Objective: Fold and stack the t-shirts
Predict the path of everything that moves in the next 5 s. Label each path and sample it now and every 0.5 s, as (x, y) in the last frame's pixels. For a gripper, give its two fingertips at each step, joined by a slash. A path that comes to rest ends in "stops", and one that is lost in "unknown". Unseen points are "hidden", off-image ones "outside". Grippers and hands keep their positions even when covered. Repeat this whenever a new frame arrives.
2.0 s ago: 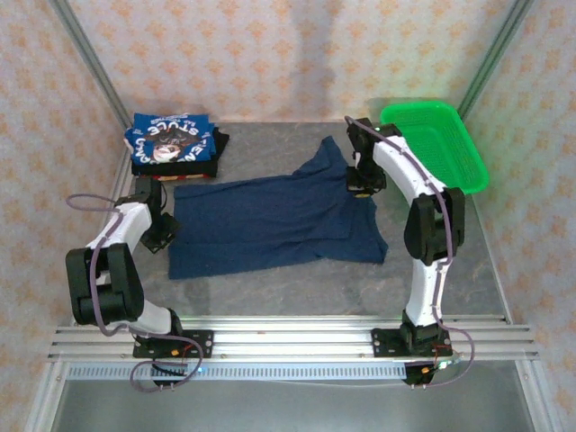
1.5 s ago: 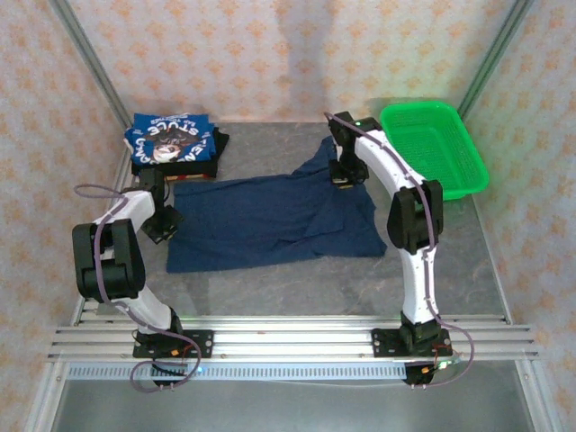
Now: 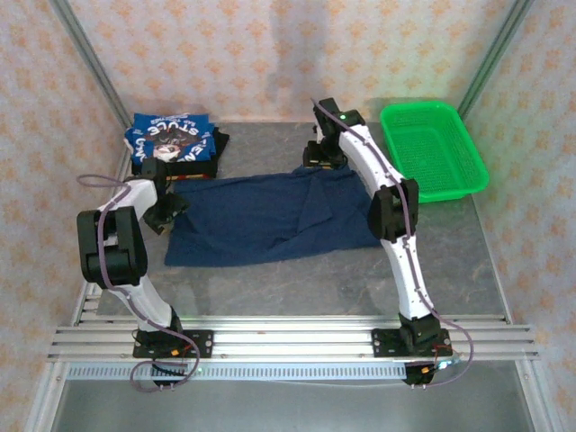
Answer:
left gripper: (184, 210)/(166, 232) (180, 177)/(163, 197) (188, 205)/(166, 231) (192, 226)/(168, 257) (189, 230)/(167, 260) (185, 231)/(164, 261) (180, 229)/(160, 262) (175, 223)/(154, 257) (184, 229)/(161, 258) (193, 235)/(168, 258) (193, 235)/(168, 258)
right gripper: (311, 165)/(329, 166) (323, 197)/(341, 209) (323, 203)/(339, 216) (321, 205)/(336, 218) (317, 198)/(329, 208) (309, 182)/(317, 190) (299, 163)/(311, 174) (324, 177)/(342, 192) (345, 202)/(360, 215) (365, 228)/(378, 239) (349, 223)/(364, 233)

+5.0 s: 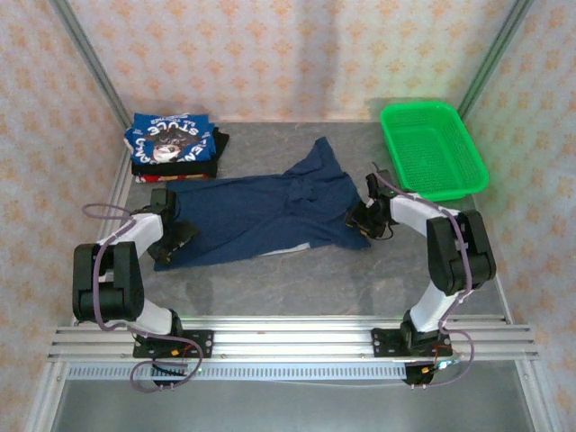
navy blue t-shirt: (267, 211) (266, 211) (269, 217) (271, 223) stops
left gripper: (193, 235)/(168, 258) (191, 236)/(167, 260) (192, 237)/(165, 260) (191, 239)/(162, 265) (239, 177)/(214, 194) (305, 208)/(283, 206) (306, 206)/(285, 204) (305, 206)/(284, 203) (299, 205)/(278, 203) (292, 204)/(271, 203) (285, 203)/(265, 203)
right gripper: (349, 223)/(364, 233) (353, 228)/(363, 233) (362, 229)/(373, 237) (369, 238)/(380, 245) (346, 194)/(372, 211) (340, 187)/(365, 207) (338, 195)/(362, 214) (330, 195)/(352, 214) (322, 193)/(341, 208) (315, 190)/(329, 202) (307, 188)/(318, 196)

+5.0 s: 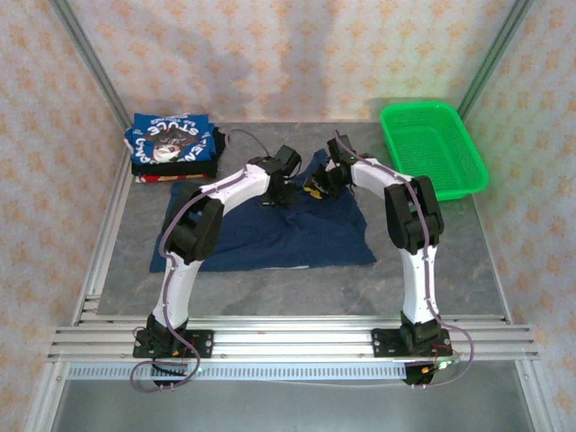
navy blue t-shirt: (267, 221) (265, 220) (263, 218) (261, 217) (262, 218) (272, 222) (285, 228) (285, 228) (284, 226) (279, 219) (279, 219)
left gripper: (285, 203)/(265, 203) (281, 202)/(261, 204) (277, 200)/(257, 204) (270, 196)/(251, 204) (263, 194)/(245, 203) (253, 205)/(235, 213) (244, 221)/(225, 228) (243, 221)/(225, 227) (233, 240)/(213, 249) (228, 247)/(207, 256) (222, 237)/(202, 249)
right gripper: (307, 188)/(318, 196) (307, 179)/(317, 187) (308, 170)/(317, 177) (303, 158)/(313, 168) (326, 197)/(338, 206) (355, 233)/(367, 241) (350, 229)/(362, 237) (309, 208)/(320, 214) (302, 210)/(313, 216) (292, 189)/(306, 202) (323, 200)/(336, 212)

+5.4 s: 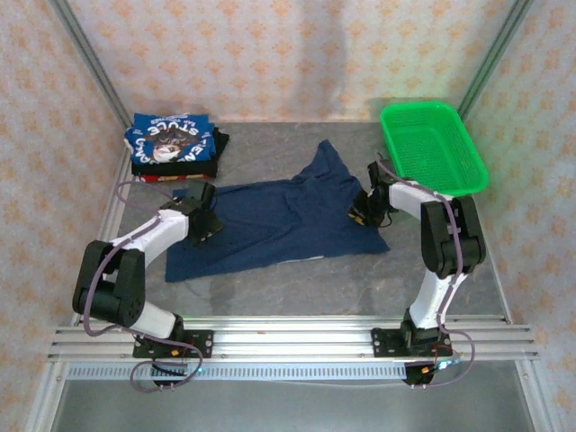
navy blue t-shirt: (279, 219) (300, 232) stops
left gripper: (218, 229)/(199, 242) (233, 241)/(213, 252) (223, 209)/(203, 225) (213, 192)/(194, 211) (210, 190)/(191, 209) (211, 191)/(193, 209) (212, 191)/(193, 209) (211, 192)/(193, 210) (210, 194)/(192, 213) stops
right gripper: (350, 214)/(362, 222) (370, 235)/(383, 245) (362, 180)/(377, 191) (356, 152)/(373, 165) (354, 148)/(371, 162) (354, 149)/(370, 163) (353, 159)/(369, 172) (351, 178)/(366, 188) stops

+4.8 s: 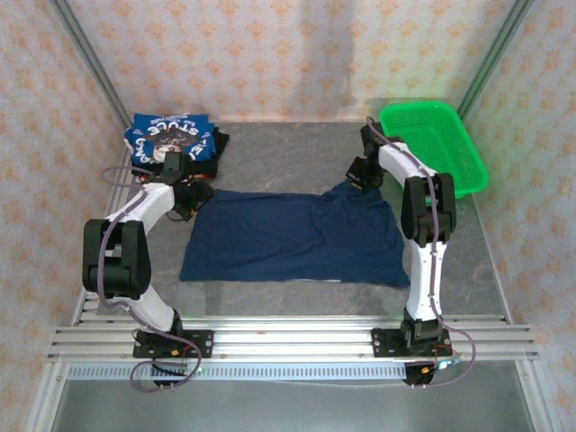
left gripper: (210, 195)/(192, 214) (210, 196)/(192, 215) (211, 196)/(193, 215) (210, 198)/(193, 217) (210, 198)/(193, 217) (210, 198)/(193, 217) (211, 197)/(194, 215) (215, 193)/(197, 211) (219, 190)/(200, 206) (218, 188)/(200, 202) (212, 189)/(200, 200)
right gripper: (349, 179)/(361, 188) (350, 184)/(364, 193) (351, 188)/(366, 196) (350, 181)/(362, 190) (346, 169)/(357, 178) (337, 156)/(349, 167) (334, 149)/(347, 161) (342, 151)/(356, 162) (350, 154)/(364, 162) stops

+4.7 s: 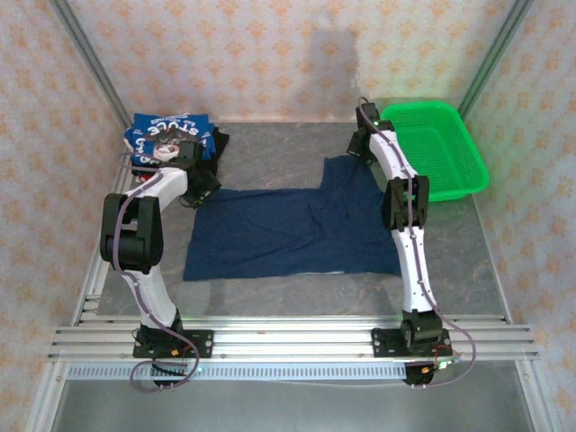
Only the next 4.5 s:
navy blue t-shirt: (300, 227) (300, 227) (299, 226) (299, 226) (299, 226) (298, 225) (295, 222) (293, 222) (287, 229) (287, 235)
left gripper: (216, 188)/(200, 201) (210, 189)/(200, 200) (209, 188)/(200, 198) (208, 188)/(200, 197) (208, 188)/(200, 197) (205, 184)/(198, 192) (199, 174)/(194, 180) (195, 170)/(191, 175) (187, 181)/(183, 185) (190, 200)/(184, 205)
right gripper: (350, 153)/(368, 162) (350, 153)/(368, 162) (350, 153)/(368, 163) (350, 154)/(369, 163) (350, 154)/(369, 164) (354, 153)/(371, 162) (365, 151)/(375, 156) (373, 166)/(381, 170) (375, 206)/(383, 212) (378, 227)/(386, 233)

